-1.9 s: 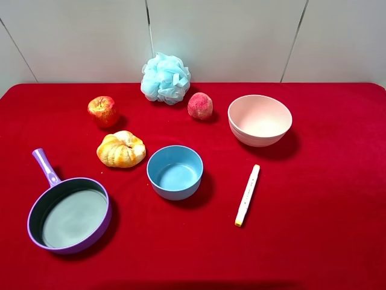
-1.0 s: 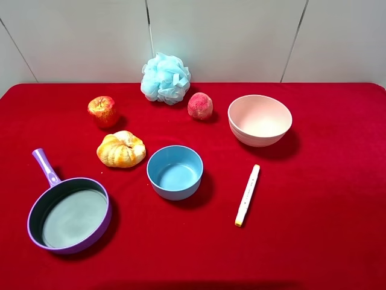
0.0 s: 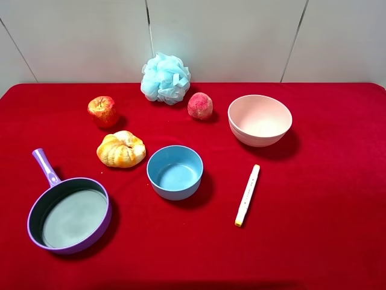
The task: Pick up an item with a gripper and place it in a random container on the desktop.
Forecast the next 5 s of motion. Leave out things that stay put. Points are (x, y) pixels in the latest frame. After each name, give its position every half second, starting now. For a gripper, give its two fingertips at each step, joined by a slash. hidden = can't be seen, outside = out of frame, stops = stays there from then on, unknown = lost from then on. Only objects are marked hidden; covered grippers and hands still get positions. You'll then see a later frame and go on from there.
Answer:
black robot gripper: outside (0, 94)/(5, 95) (0, 80)/(23, 83) (5, 60)/(58, 72) (48, 72)/(93, 79) (64, 89)/(104, 97) (78, 103)/(115, 110) (88, 111)/(124, 120) (92, 113)/(123, 123) (93, 113)/(121, 123) (92, 105)/(121, 116)

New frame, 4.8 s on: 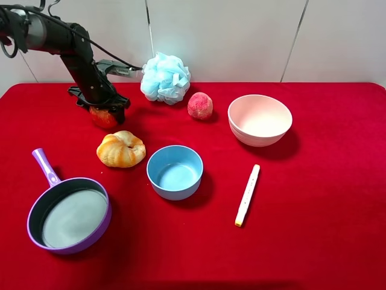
red and yellow apple: (105, 113) (104, 97) (106, 80) (117, 63) (118, 67) (134, 89) (154, 112) (173, 135) (174, 146) (176, 156) (178, 166)
black robot gripper: (93, 113)/(121, 123) (91, 97)/(122, 108) (92, 80)/(125, 93) (102, 64)/(138, 76) (103, 67)/(141, 82) (120, 87)/(156, 106) (140, 109)/(173, 132) (159, 131)/(190, 157) (161, 141)/(191, 166) (164, 151)/(192, 175) (161, 151)/(194, 179)

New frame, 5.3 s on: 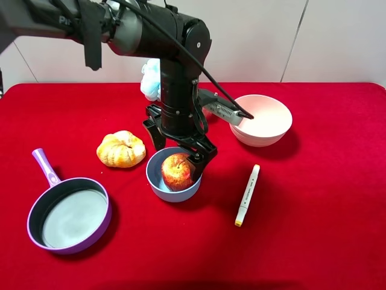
black robot gripper: (159, 150)/(195, 181) (156, 135)/(192, 168) (144, 94)/(184, 129) (124, 56)/(171, 93) (40, 99)/(100, 125) (1, 143)/(6, 160) outside outside outside outside outside

